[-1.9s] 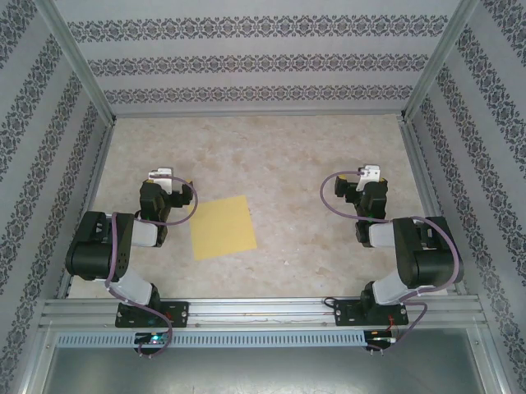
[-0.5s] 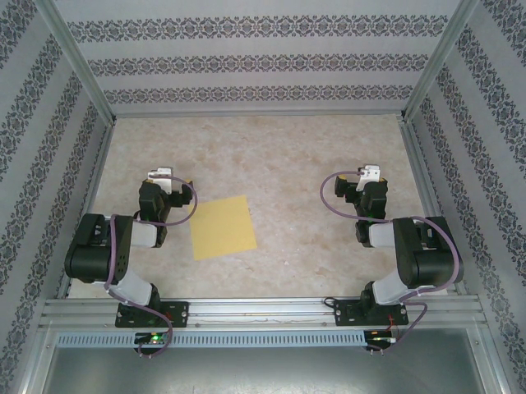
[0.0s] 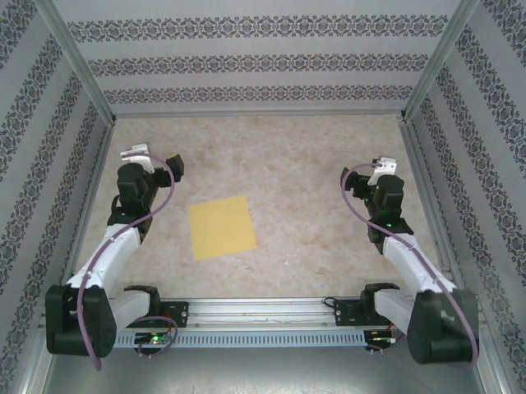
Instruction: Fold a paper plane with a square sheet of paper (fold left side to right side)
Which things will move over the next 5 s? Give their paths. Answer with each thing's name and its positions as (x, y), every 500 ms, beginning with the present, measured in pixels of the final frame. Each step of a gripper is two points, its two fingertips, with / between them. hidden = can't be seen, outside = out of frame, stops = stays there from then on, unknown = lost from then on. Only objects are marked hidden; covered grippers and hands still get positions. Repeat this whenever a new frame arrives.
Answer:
yellow paper sheet: (222, 227) (222, 227) (226, 226) (244, 221) (256, 218) (256, 218) (256, 218) (256, 217) (256, 217) (258, 214) (277, 199)
robot's left gripper: (145, 161)/(175, 156) (199, 200)/(214, 195) (218, 226)/(228, 221) (242, 220)/(251, 218) (254, 210)/(263, 208) (236, 216)/(241, 215) (234, 228)/(237, 228) (235, 228)/(238, 227) (237, 227)/(240, 227) (226, 214)/(235, 210) (218, 186)/(228, 187)
robot's right gripper: (350, 168)/(379, 173) (320, 195)/(338, 204) (312, 200)/(330, 210) (314, 201)/(334, 210) (309, 200)/(331, 208) (272, 201)/(298, 201) (264, 201)/(290, 200) (259, 207)/(283, 204) (256, 215)/(269, 213) (256, 215)/(263, 215) (266, 195)/(269, 194)

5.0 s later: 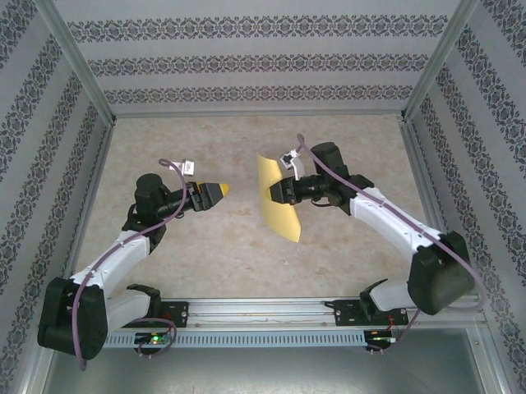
yellow paper sheet: (277, 199) (262, 199) (254, 202) (256, 204) (256, 210) (255, 217) (254, 223) (257, 222) stops
robot's left gripper: (218, 185)/(228, 187) (232, 179)/(236, 187) (239, 186)/(240, 186) (239, 190)/(239, 190) (237, 213)/(237, 213) (234, 216)/(236, 215) (241, 210)/(247, 205) (252, 210)/(259, 205) stops
robot's right gripper: (266, 195)/(269, 193) (258, 198)/(259, 196) (253, 199)/(255, 196) (266, 189)/(278, 185) (278, 202)/(290, 204) (279, 222)/(279, 222) (278, 222)/(278, 222) (274, 220)/(274, 220) (273, 221)/(273, 221) (273, 206)/(280, 209) (261, 216)/(265, 218)

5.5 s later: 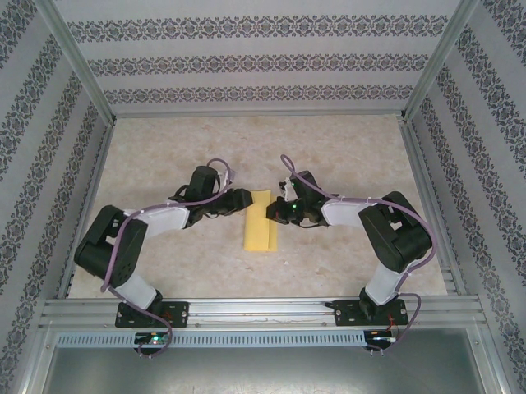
robot's left gripper: (247, 204)/(254, 201) (240, 216)/(252, 213) (247, 218)/(258, 216) stops
robot's right gripper: (266, 216)/(266, 216) (270, 216)/(270, 216) (271, 218)/(272, 218) (275, 216)/(281, 218) (292, 216)/(301, 219) (292, 216)/(301, 219) (292, 217)/(301, 219) (287, 221)/(296, 223) (273, 219)/(275, 220) (269, 220)/(270, 220) (270, 221)/(271, 221)

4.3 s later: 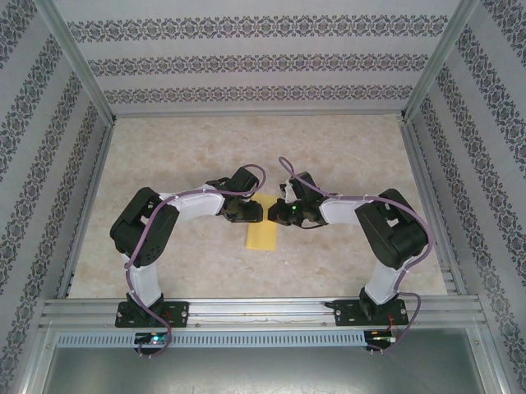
robot's left gripper: (247, 219)/(258, 219) (246, 219)/(259, 219) (242, 209)/(254, 209) (256, 218)/(259, 218) (250, 223)/(252, 223) (243, 222)/(244, 222) (256, 218)/(256, 218) (255, 222)/(255, 222) stops
robot's right gripper: (268, 218)/(269, 218) (270, 220)/(270, 220) (270, 221)/(270, 221) (270, 221)/(270, 221) (270, 221)/(270, 221) (271, 221)/(271, 221) (271, 221)/(271, 221) (270, 221)/(270, 221) (270, 220)/(270, 220) (257, 214)/(257, 214) (258, 215)/(258, 215)

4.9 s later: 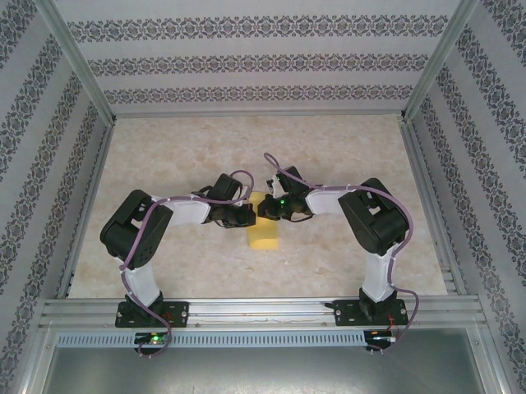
robot's left gripper: (254, 223)/(254, 223) (252, 227)/(252, 227) (248, 238)/(248, 238) (255, 228)/(256, 228) (254, 235)/(254, 235) (253, 246)/(253, 246) (250, 253)/(250, 253) (249, 231)/(249, 231) (254, 231)/(254, 231) stops
robot's right gripper: (258, 216)/(258, 216) (258, 215)/(258, 215) (258, 215)/(258, 215) (258, 215)/(258, 215) (258, 215)/(258, 215) (258, 216)/(258, 216) (258, 216)/(258, 216) (258, 216)/(258, 216) (258, 216)/(258, 216) (258, 215)/(258, 215) (264, 230)/(264, 230)

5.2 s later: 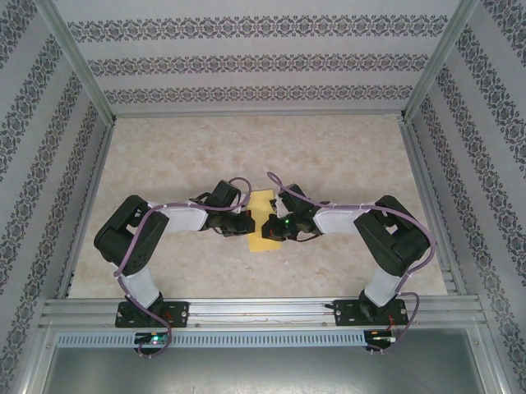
robot's left gripper: (254, 230)/(254, 230) (255, 222)/(255, 222) (254, 221)/(255, 221) (253, 217)/(253, 217) (249, 205)/(249, 205) (243, 199)/(244, 199) (248, 197)/(248, 197) (251, 199)/(251, 199) (250, 198)/(250, 198) (251, 193)/(251, 193) (246, 183)/(247, 183)

